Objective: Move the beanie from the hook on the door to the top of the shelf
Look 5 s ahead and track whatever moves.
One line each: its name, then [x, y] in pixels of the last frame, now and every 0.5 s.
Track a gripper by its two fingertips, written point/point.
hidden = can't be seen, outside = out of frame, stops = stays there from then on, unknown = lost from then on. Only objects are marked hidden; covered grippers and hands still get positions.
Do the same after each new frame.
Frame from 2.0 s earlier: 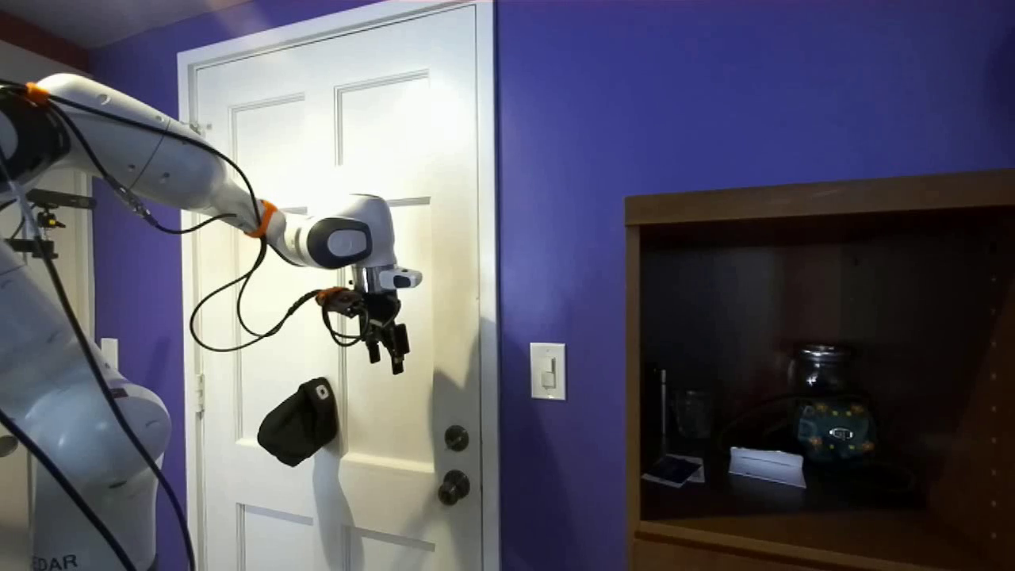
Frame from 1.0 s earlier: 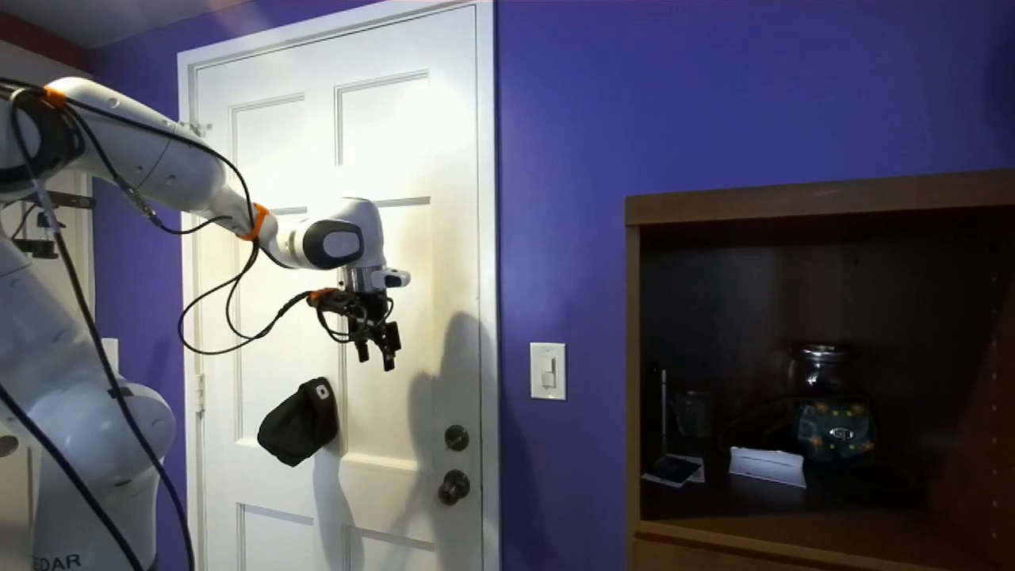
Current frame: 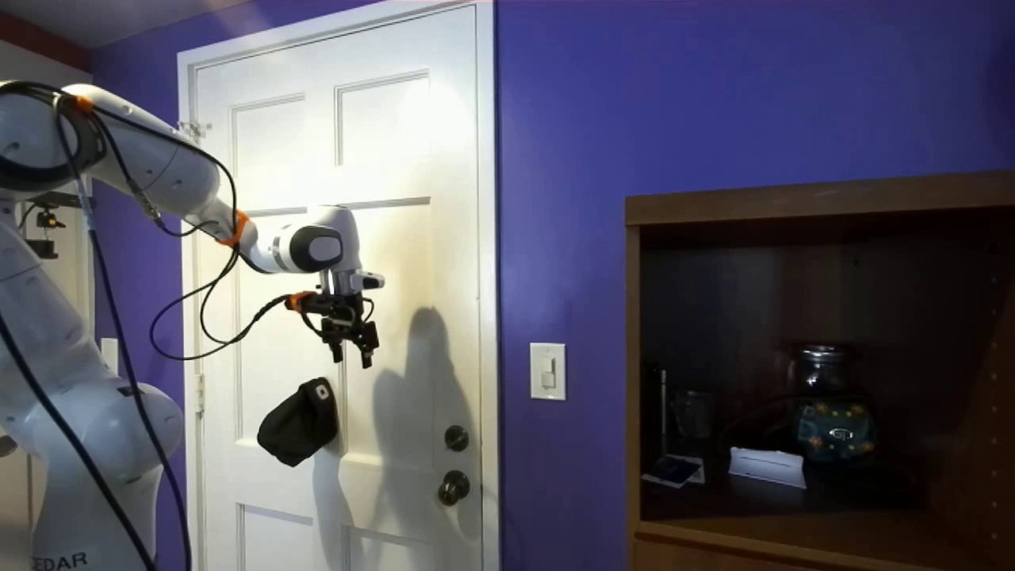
gripper: [368, 366]/[341, 362] [337, 372]/[310, 363] [311, 388]/[285, 377] [311, 389]/[285, 379] [306, 394]/[278, 385] [307, 399]/[282, 394] [303, 402]/[293, 401] [301, 401]/[295, 399] [308, 396]/[285, 393] [306, 398]/[288, 396] [299, 400]/[297, 400]

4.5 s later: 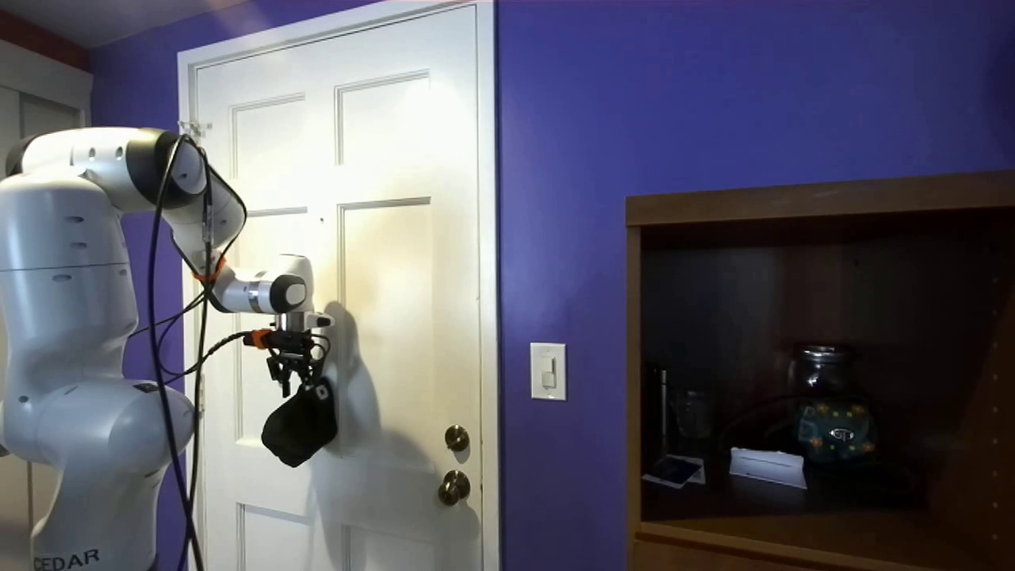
black beanie: [301, 424] [301, 424] [301, 419] [297, 412] [301, 401] [316, 382] [316, 381] [337, 371] [379, 347] stops
gripper: [306, 397]/[287, 396] [299, 400]/[297, 400] [302, 393]/[301, 393] [299, 383]/[298, 383] [304, 370]/[303, 370] [319, 349]/[318, 350] [320, 348]/[319, 348] [344, 340]/[343, 340] [381, 313]/[380, 313] stops

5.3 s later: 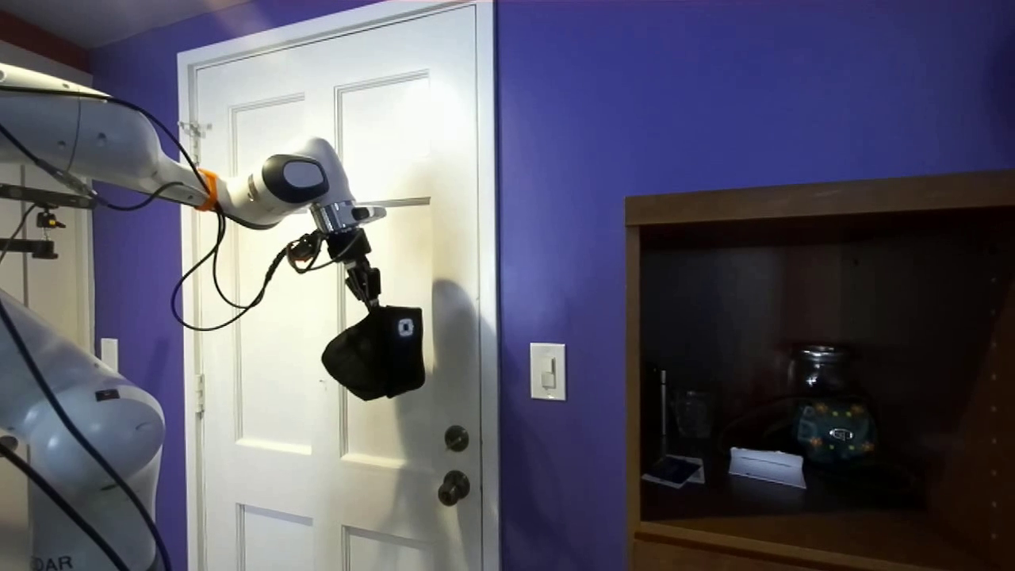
black beanie: [376, 352] [416, 322] [470, 282] [495, 264] [521, 241] [575, 195] [609, 167] [617, 166] [659, 150] [716, 126] [707, 147]
gripper: [380, 316]/[379, 316] [415, 290]/[414, 290] [470, 238]/[470, 238] [480, 230]/[480, 230] [513, 200]/[512, 200] [563, 144]/[562, 144] [585, 125]/[585, 125] [599, 115]/[599, 115] [616, 132]/[615, 131] [693, 71]/[692, 71] [667, 115]/[666, 114]

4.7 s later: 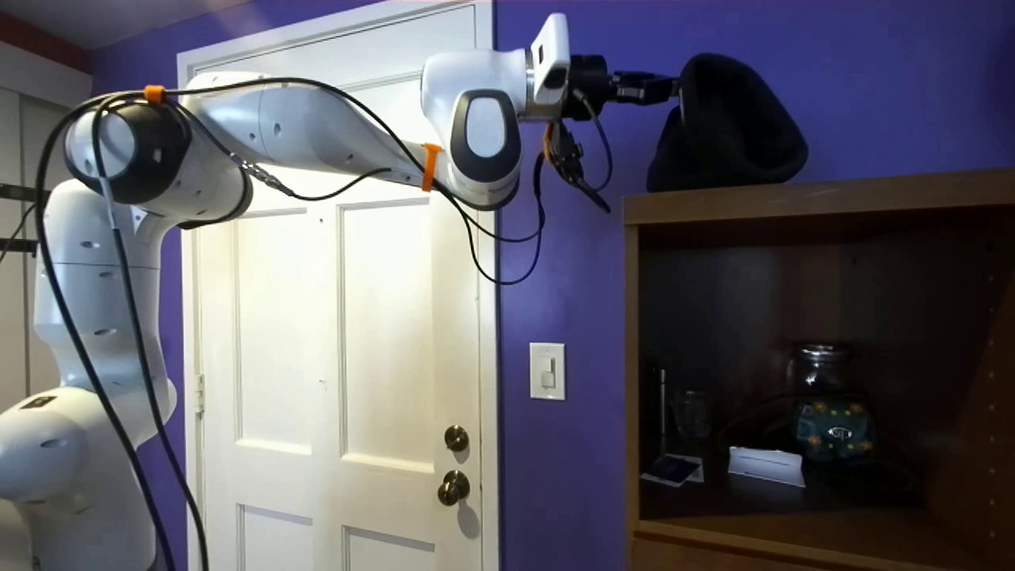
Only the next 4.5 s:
black beanie: [725, 127] [693, 162] [695, 162] [686, 171] [680, 175] [675, 179] stops
gripper: [691, 87]/[690, 87] [667, 122]/[662, 119] [669, 124]/[653, 117] [647, 141]/[631, 137] [623, 162]/[611, 160] [609, 168]/[599, 171] [596, 150]/[585, 162] [561, 132]/[555, 152] [526, 134]/[527, 154] [507, 138]/[510, 158]

